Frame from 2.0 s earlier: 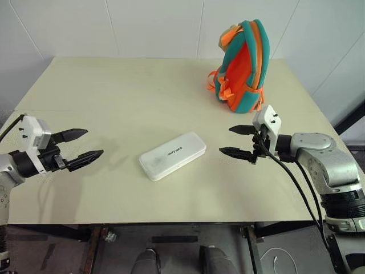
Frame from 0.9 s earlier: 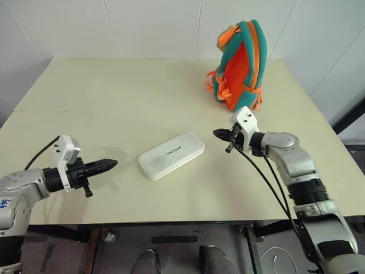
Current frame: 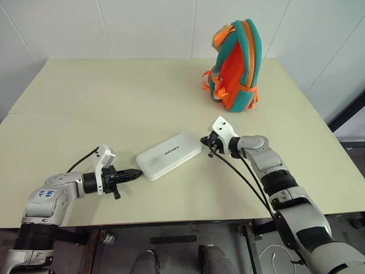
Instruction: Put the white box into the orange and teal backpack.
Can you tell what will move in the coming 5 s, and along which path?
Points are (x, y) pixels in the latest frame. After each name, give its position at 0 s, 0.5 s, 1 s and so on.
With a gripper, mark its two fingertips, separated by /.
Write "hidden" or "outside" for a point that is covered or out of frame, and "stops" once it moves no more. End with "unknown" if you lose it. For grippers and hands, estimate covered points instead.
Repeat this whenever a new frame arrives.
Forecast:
white box: (169, 156) (170, 158) (173, 169) (176, 178) (178, 177) (179, 177) (179, 177) (179, 177) (178, 177) (176, 175) (177, 173)
orange and teal backpack: (236, 68) (236, 68) (236, 68) (237, 68) (239, 68) (241, 69) stops
tan plush keychain: (223, 38) (223, 38) (224, 39) (225, 39) (227, 39) (230, 40) stops
left gripper: (142, 172)/(143, 173) (138, 166)/(139, 167) (138, 171)/(139, 173) (139, 176)/(139, 178) (140, 178)/(140, 179) (128, 160)/(135, 166) (130, 158)/(140, 166) (142, 177)/(148, 175) (147, 178)/(153, 173) (152, 178)/(159, 174) (155, 174)/(160, 171)
right gripper: (201, 139)/(200, 140) (202, 146)/(202, 147) (208, 164)/(208, 166) (213, 178)/(213, 180) (214, 176)/(214, 178) (226, 164)/(224, 174) (228, 157)/(223, 178) (226, 158)/(221, 178) (222, 158)/(217, 179) (217, 159)/(212, 180) (218, 157)/(213, 178)

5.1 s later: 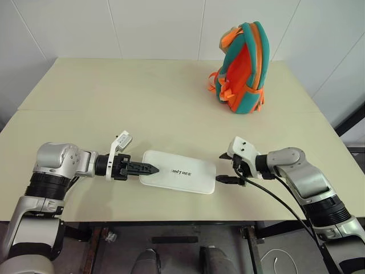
white box: (178, 172) (177, 168) (176, 157) (175, 145) (174, 139) stops
orange and teal backpack: (242, 70) (241, 69) (241, 69) (238, 67) (234, 66) stops
tan plush keychain: (230, 41) (230, 40) (229, 39) (225, 37) (221, 36) stops
left gripper: (155, 173)/(160, 171) (154, 172)/(158, 170) (153, 163)/(158, 160) (152, 154)/(156, 151) (151, 150)/(155, 146) (152, 148)/(156, 144) stops
right gripper: (219, 157)/(214, 178) (234, 131)/(223, 147) (251, 97)/(236, 109) (256, 85)/(241, 93) (253, 84)/(239, 89) (249, 84)/(245, 86) (252, 81)/(243, 82) (256, 79)/(241, 81) (260, 80)/(243, 81) (263, 80)/(244, 81) (260, 80)/(241, 81)

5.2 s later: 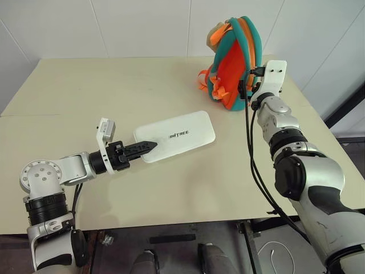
white box: (175, 136) (174, 135) (175, 135) (178, 134) (175, 134) (174, 136) (175, 138) (176, 139) (168, 130) (164, 126) (153, 121)
orange and teal backpack: (234, 66) (234, 66) (236, 66) (242, 75) (250, 98) (262, 109) (268, 110) (269, 111) (272, 111) (268, 110) (261, 108)
tan plush keychain: (218, 37) (217, 37) (218, 37) (224, 44) (234, 62) (237, 74) (238, 77) (237, 78) (240, 78) (238, 75) (227, 76)
left gripper: (153, 147)/(157, 144) (153, 146)/(157, 143) (154, 146)/(158, 142) (155, 144)/(161, 141) (152, 144)/(156, 141) (150, 145)/(155, 142) (152, 147)/(157, 144) (152, 148)/(156, 144) (145, 140)/(149, 137) (142, 138)/(147, 135) (132, 133)/(136, 130)
right gripper: (258, 81)/(240, 82) (253, 81)/(244, 82) (253, 81)/(251, 82) (262, 96)/(259, 97) (266, 125)/(264, 127) (285, 139)/(280, 145) (297, 143)/(282, 158) (280, 155)/(265, 177) (251, 127)/(231, 140) (241, 108)/(223, 113) (223, 95)/(211, 96)

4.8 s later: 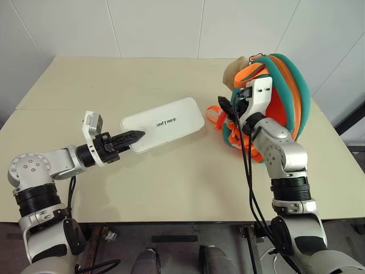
white box: (163, 124) (138, 116) (112, 105) (115, 103) (102, 96) (121, 112) (147, 119) (167, 115) hidden hidden hidden
orange and teal backpack: (266, 108) (252, 107) (212, 120) (217, 132) (220, 130) (220, 130) (219, 128) (217, 127) (215, 127) (213, 128) (213, 129)
tan plush keychain: (237, 74) (211, 80) (165, 117) (169, 136) (178, 134) (179, 133) (165, 123) (164, 121) (169, 124) (175, 123) (181, 116)
left gripper: (141, 136)/(145, 133) (118, 128)/(123, 125) (94, 118)/(98, 115) (95, 116)/(100, 112) (75, 119)/(80, 115) (92, 125)/(99, 128) (116, 118)/(124, 128) (150, 112)/(156, 124) (179, 113)/(183, 126) (176, 107)/(178, 128) (171, 112)/(171, 139)
right gripper: (236, 96)/(218, 97) (205, 94)/(200, 95) (181, 134)/(179, 136) (197, 154)/(196, 158) (208, 153)/(207, 156) (205, 151)/(204, 154) (203, 150)/(202, 153) (200, 148)/(199, 151) (197, 148)/(196, 151) (194, 149)/(193, 152) (192, 150)/(191, 153)

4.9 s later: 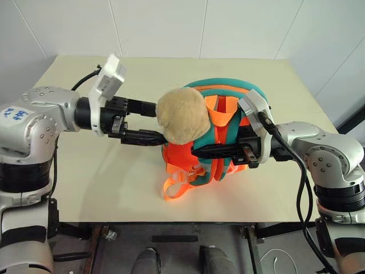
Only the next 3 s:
orange and teal backpack: (213, 129) (212, 128) (210, 129) (211, 130) (213, 131) (216, 133) (218, 135)
tan plush keychain: (182, 115) (176, 121) (162, 113) (152, 119) (148, 136) (151, 140) (155, 139)
left gripper: (169, 111)/(168, 140) (176, 115)/(181, 136) (162, 109)/(169, 122) (152, 115)/(158, 126) (148, 133)/(153, 142) (133, 135)/(139, 146) (106, 128)/(116, 143)
right gripper: (192, 150)/(191, 153) (193, 149)/(192, 152) (191, 148)/(190, 151) (190, 148)/(189, 151) (190, 149)/(189, 151) (220, 146)/(218, 157) (269, 140)/(263, 166)

